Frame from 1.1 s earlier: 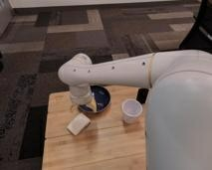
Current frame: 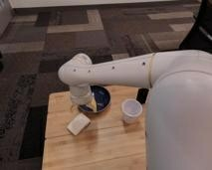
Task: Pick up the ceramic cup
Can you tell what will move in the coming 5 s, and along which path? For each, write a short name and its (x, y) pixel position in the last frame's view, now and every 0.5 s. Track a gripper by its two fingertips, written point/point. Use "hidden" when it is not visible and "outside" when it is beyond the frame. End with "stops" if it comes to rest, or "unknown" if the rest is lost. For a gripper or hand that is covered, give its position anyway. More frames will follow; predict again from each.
robot's right gripper: (75, 111)/(96, 108) (75, 111)/(96, 108) (75, 111)/(96, 109) (75, 111)/(96, 109) (75, 111)/(96, 109) (75, 111)/(96, 109) (75, 111)/(96, 109) (75, 111)/(96, 109) (75, 111)/(96, 109) (76, 110)/(97, 108) (87, 107)/(108, 107)

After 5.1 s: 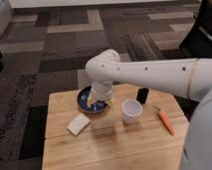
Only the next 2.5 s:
robot's right gripper: (91, 105)/(112, 106) (106, 104)/(127, 105) (106, 104)/(127, 105) (112, 106)/(133, 107) (115, 109)/(135, 111) (125, 111)/(129, 111)

